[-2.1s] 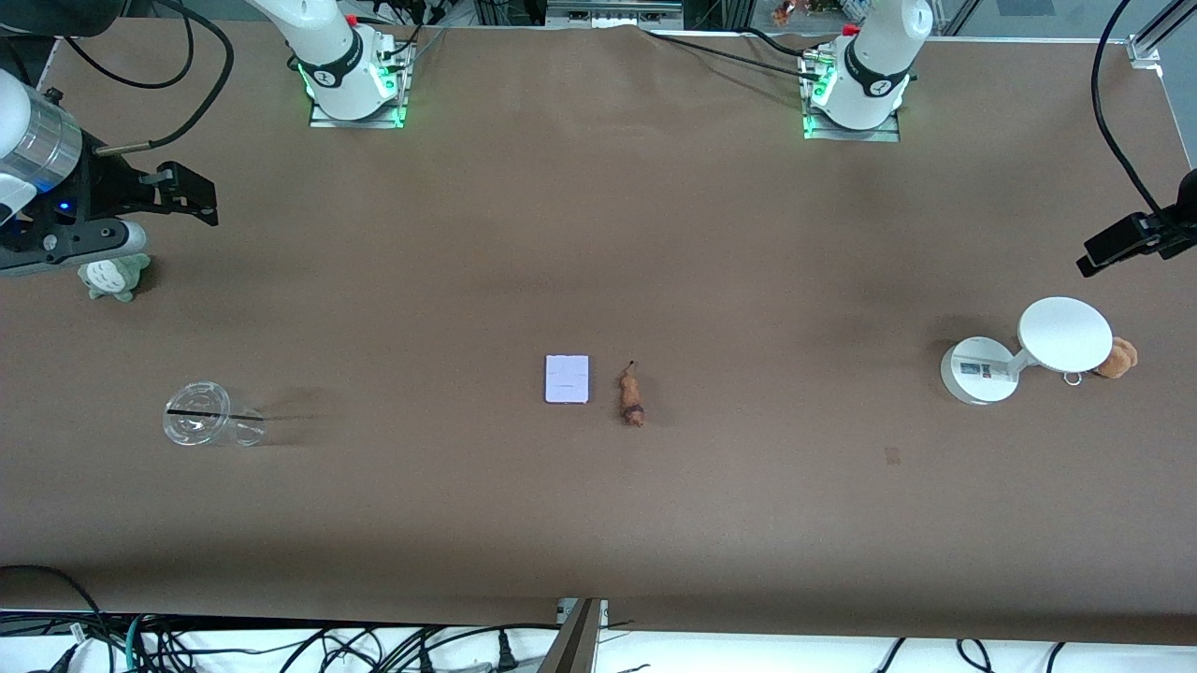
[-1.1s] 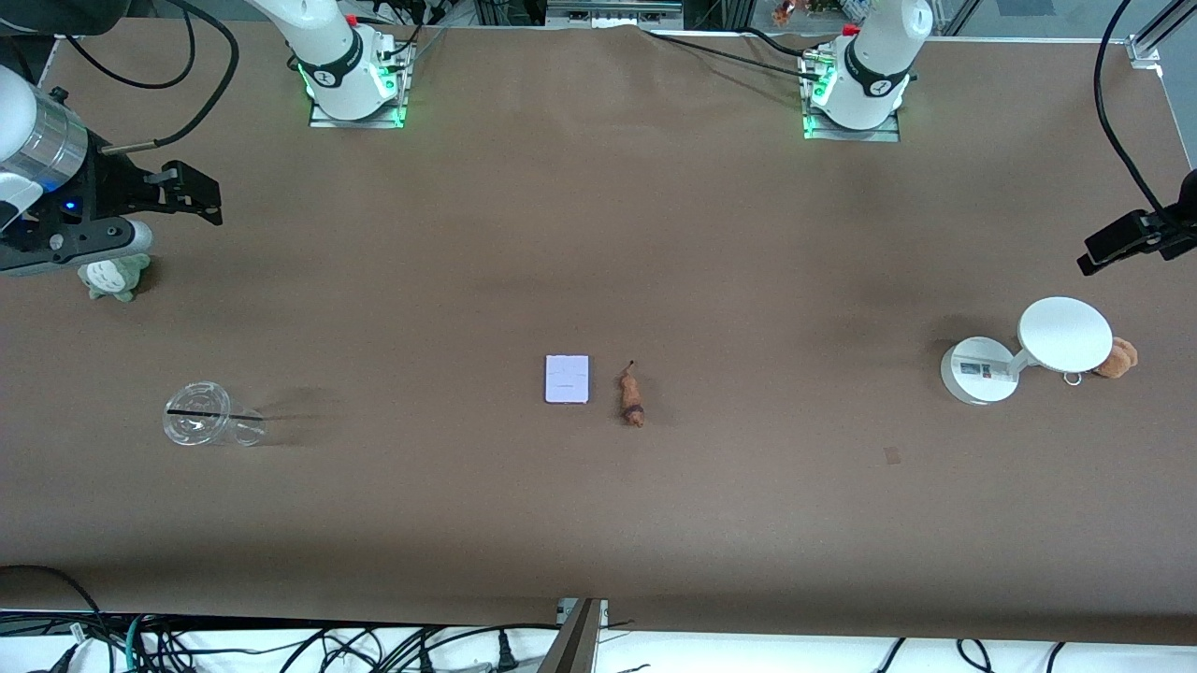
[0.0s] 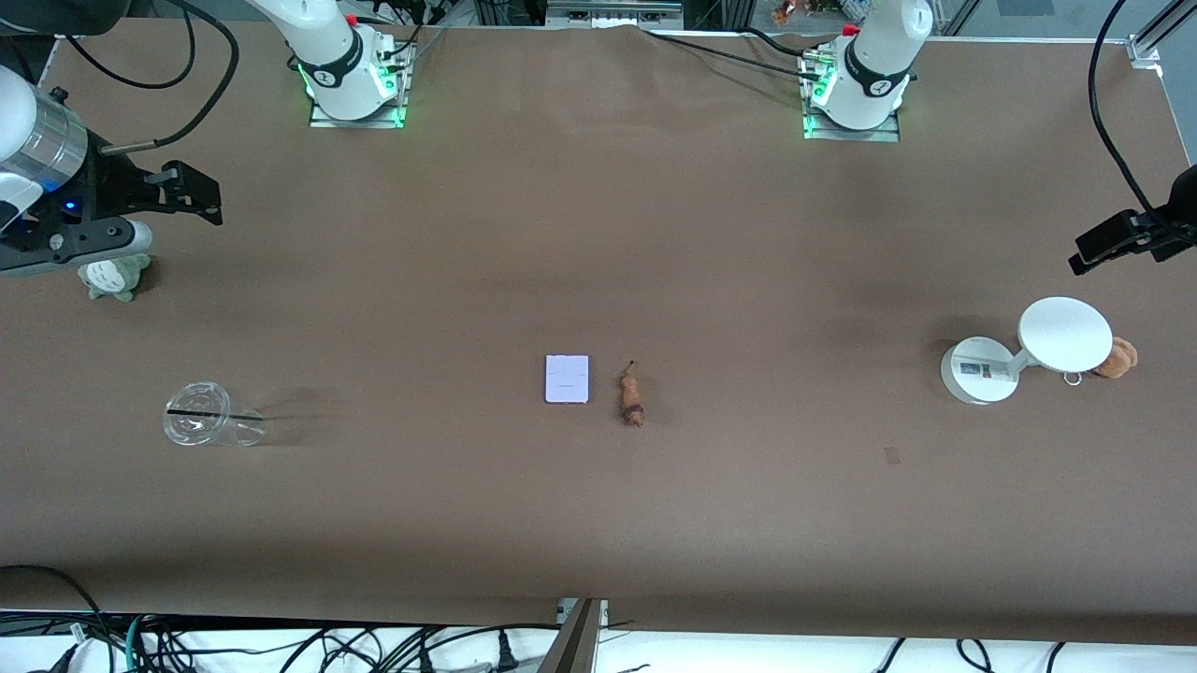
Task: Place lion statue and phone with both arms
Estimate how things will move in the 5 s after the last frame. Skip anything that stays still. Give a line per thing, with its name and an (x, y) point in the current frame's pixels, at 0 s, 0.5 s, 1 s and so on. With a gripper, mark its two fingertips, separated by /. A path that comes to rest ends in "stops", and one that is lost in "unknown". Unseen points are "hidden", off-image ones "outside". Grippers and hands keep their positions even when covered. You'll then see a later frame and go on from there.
robot's left gripper: (1074, 268)/(1149, 255) (1074, 268)/(1149, 255) (1072, 270)/(1147, 257) (1038, 283)/(1108, 272) (927, 336)/(993, 326) (798, 397)/(853, 381) (662, 436)/(711, 416) (617, 423)/(666, 405) (614, 426)/(661, 409) (623, 425)/(653, 415) (645, 444)/(664, 439)
robot's right gripper: (138, 235)/(216, 220) (140, 235)/(218, 220) (141, 236)/(218, 221) (167, 259)/(240, 243) (196, 298)/(265, 283) (237, 327)/(303, 315) (285, 352)/(348, 345) (324, 366)/(383, 360) (358, 373)/(416, 368) (402, 372)/(458, 370) (431, 374)/(486, 372)

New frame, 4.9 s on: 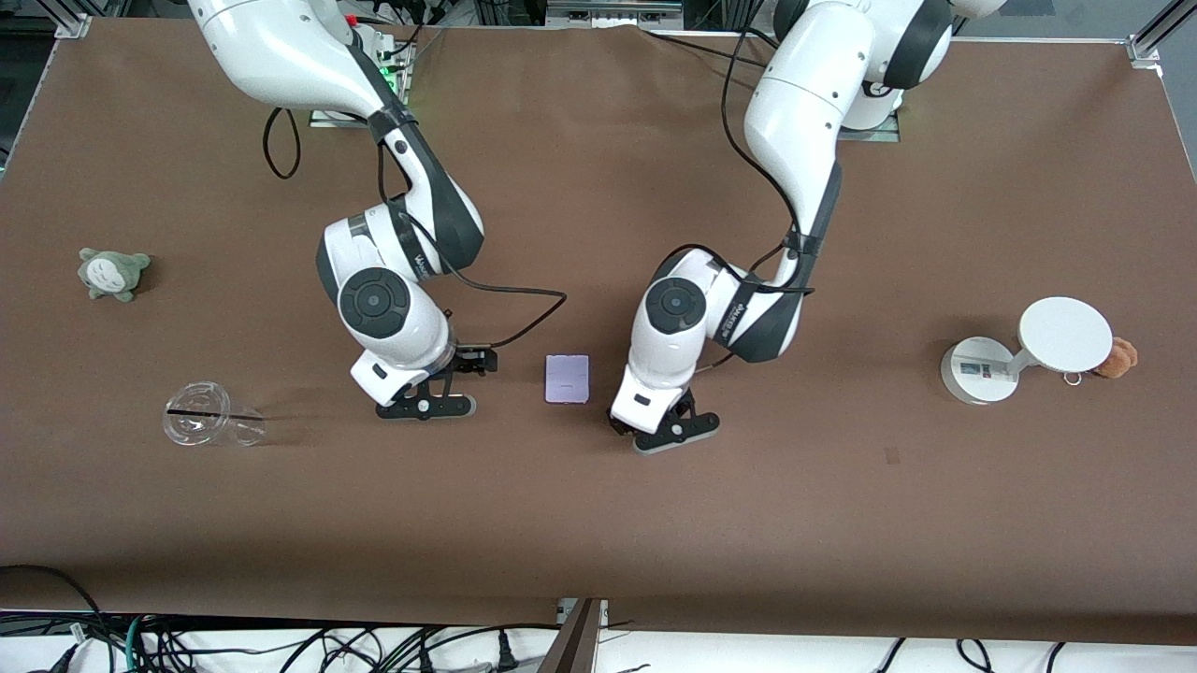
lavender folded phone: (567, 378) (567, 378) (567, 378) (567, 378) (567, 378) (559, 390) (501, 418) (392, 450) (349, 449) (316, 433) (315, 429)
robot's left gripper: (635, 435)/(653, 430) (716, 454)/(737, 451) (831, 434)/(852, 434) (896, 416)/(916, 417) (899, 409)/(917, 409) (884, 406)/(901, 404) (867, 406)/(884, 404) (873, 410)/(893, 408) (869, 415)/(911, 409) (896, 408)/(953, 400) (942, 338)/(1013, 329)
robot's right gripper: (425, 373)/(480, 371) (485, 372)/(537, 372) (530, 362)/(579, 362) (544, 363)/(592, 361) (546, 368)/(593, 366) (549, 376)/(590, 374) (474, 426)/(517, 425) (369, 443)/(414, 439) (323, 440)/(368, 435) (292, 422)/(336, 417) (288, 415)/(334, 410)

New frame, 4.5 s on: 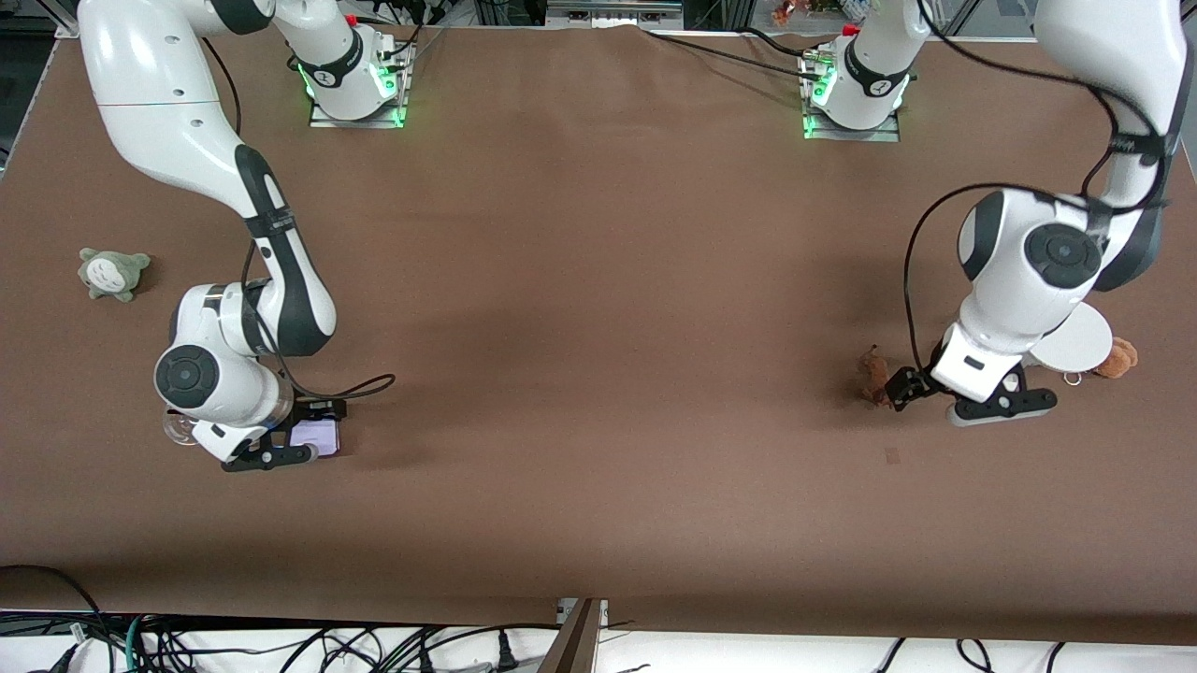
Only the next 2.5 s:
robot's left gripper: (898, 406)/(954, 398) (946, 334)/(1018, 325) (1038, 280)/(1126, 273) (1072, 283)/(1152, 277) (1040, 287)/(1117, 282) (1037, 287)/(1113, 282)
robot's right gripper: (290, 422)/(334, 417) (287, 416)/(335, 410) (263, 425)/(318, 418) (206, 376)/(272, 367) (147, 299)/(224, 289) (114, 251)/(195, 242)

